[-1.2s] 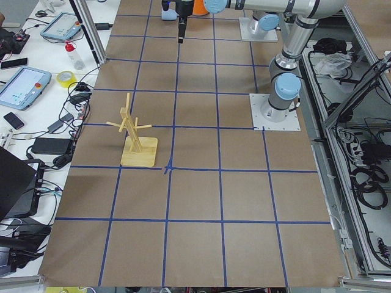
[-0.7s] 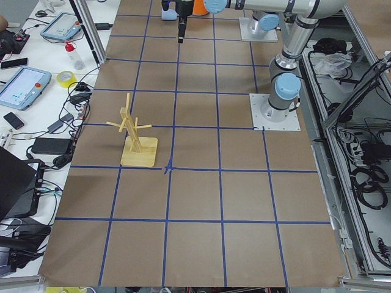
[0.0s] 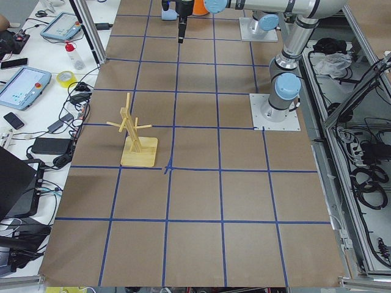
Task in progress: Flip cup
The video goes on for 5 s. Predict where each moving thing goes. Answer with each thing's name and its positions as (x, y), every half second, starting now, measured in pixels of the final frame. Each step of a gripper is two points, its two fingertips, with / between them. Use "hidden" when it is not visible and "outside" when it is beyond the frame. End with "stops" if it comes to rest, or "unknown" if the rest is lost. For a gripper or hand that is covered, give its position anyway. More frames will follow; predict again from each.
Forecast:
robot's right gripper: outside outside outside (159, 5)/outside (161, 14)/(163, 7) (164, 18)/(165, 11) (165, 20)/(166, 12) (164, 22)/(165, 15) (164, 23)/(165, 16) (165, 20)/(166, 17) (165, 15)/(165, 13)

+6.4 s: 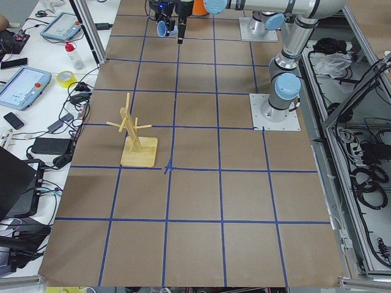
light blue cup: (166, 29) (168, 37) (171, 45) (173, 53) (174, 56) (175, 59) (176, 61) stops
robot's right gripper: (164, 36)/(162, 34) (170, 48)/(167, 47) (172, 58)/(168, 57) (174, 59)/(170, 59) (176, 63)/(172, 62) (177, 66)/(173, 65) (178, 68)/(175, 68) (180, 69)/(176, 69) (184, 69)/(172, 68) (183, 66)/(169, 65) (180, 55)/(166, 53)

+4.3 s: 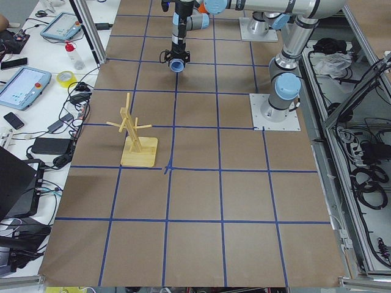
light blue cup: (177, 63) (176, 63) (176, 62) hidden hidden hidden (175, 62) (170, 61) (163, 60) (156, 62) (146, 77)
robot's left gripper: (180, 44)/(180, 33) (180, 44)/(181, 33) (179, 47)/(180, 34) (177, 59)/(177, 43) (174, 65)/(172, 49) (171, 71)/(169, 56) (174, 64)/(171, 50) (175, 59)/(173, 51) (172, 58)/(172, 56) (155, 54)/(155, 53) (144, 75)/(144, 75)
robot's right gripper: (184, 68)/(170, 67) (180, 61)/(167, 59) (179, 44)/(165, 41) (181, 20)/(168, 16) (188, 4)/outside outside outside stops

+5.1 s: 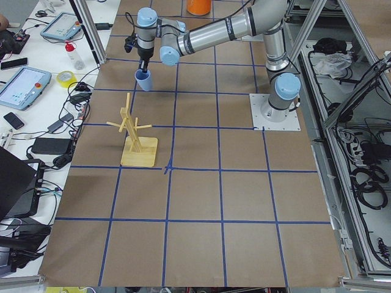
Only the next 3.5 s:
light blue cup: (144, 80) (141, 93) (144, 97) (147, 99) stops
robot's left gripper: (143, 80)/(143, 79) (142, 87)/(143, 87) (146, 90)/(146, 90) (146, 93)/(148, 91) (145, 88)/(150, 78) (160, 64)/(165, 52) (180, 48)/(184, 36) (182, 46)/(185, 34)

